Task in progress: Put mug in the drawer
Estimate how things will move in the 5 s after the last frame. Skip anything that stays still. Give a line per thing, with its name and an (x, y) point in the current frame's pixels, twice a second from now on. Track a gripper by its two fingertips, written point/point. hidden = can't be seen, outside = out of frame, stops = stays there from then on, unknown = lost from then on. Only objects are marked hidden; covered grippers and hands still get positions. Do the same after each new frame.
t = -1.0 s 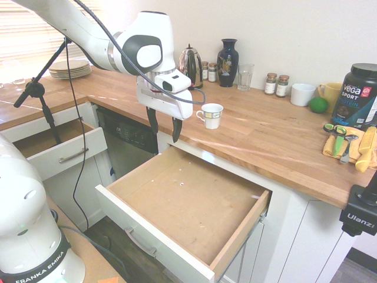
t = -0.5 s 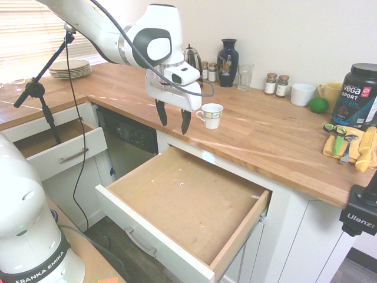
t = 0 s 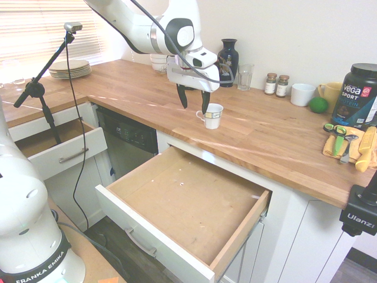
white patterned mug: (211, 116) (211, 116) (211, 116) (211, 116) (211, 116) (211, 116) (212, 115) (216, 111) (215, 100) (210, 101) (198, 117)
gripper: (204, 113)/(187, 107) (216, 101)/(200, 96) (214, 110)/(198, 106) (212, 121)/(197, 116) (212, 121)/(199, 117) (209, 120)/(203, 118) (207, 119)/(206, 118) (210, 114)/(210, 114) (211, 103)/(211, 103) (207, 103)/(207, 103) (194, 118)/(194, 118)

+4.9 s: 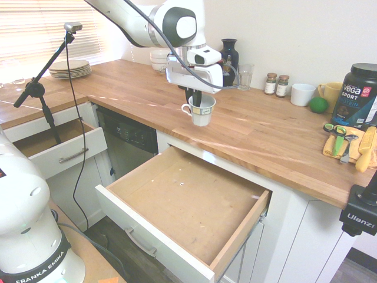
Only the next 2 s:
white patterned mug: (200, 110) (188, 147) (183, 178) (183, 193) (183, 197)
gripper: (196, 113)/(196, 113) (185, 144)/(185, 144) (178, 177)/(178, 177) (179, 192)/(179, 192) (177, 196)/(177, 196)

